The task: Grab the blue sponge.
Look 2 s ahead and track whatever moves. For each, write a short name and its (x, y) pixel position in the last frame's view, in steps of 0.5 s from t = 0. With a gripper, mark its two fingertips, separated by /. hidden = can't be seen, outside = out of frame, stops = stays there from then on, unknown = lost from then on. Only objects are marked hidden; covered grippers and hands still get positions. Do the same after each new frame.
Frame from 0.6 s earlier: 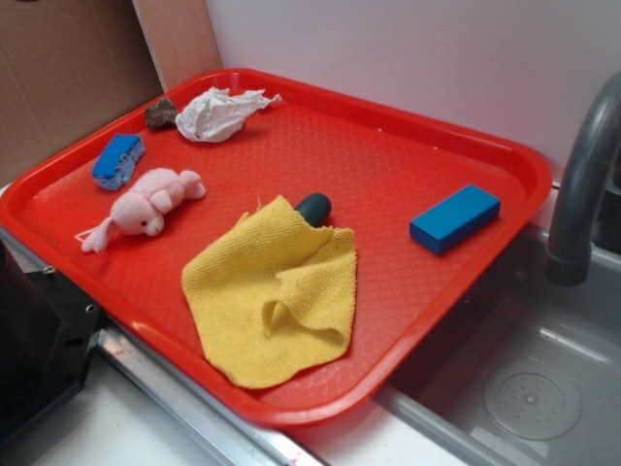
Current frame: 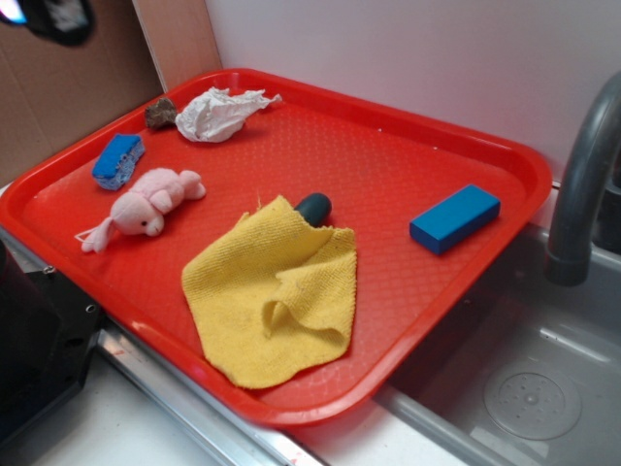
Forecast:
blue sponge: (118, 161) (118, 161) (127, 160) (149, 156) (136, 145)
robot's right gripper: (7, 21)/(56, 34) (66, 88)/(128, 87) (50, 140)/(106, 149) (125, 161)/(174, 176) (135, 139)/(171, 151)

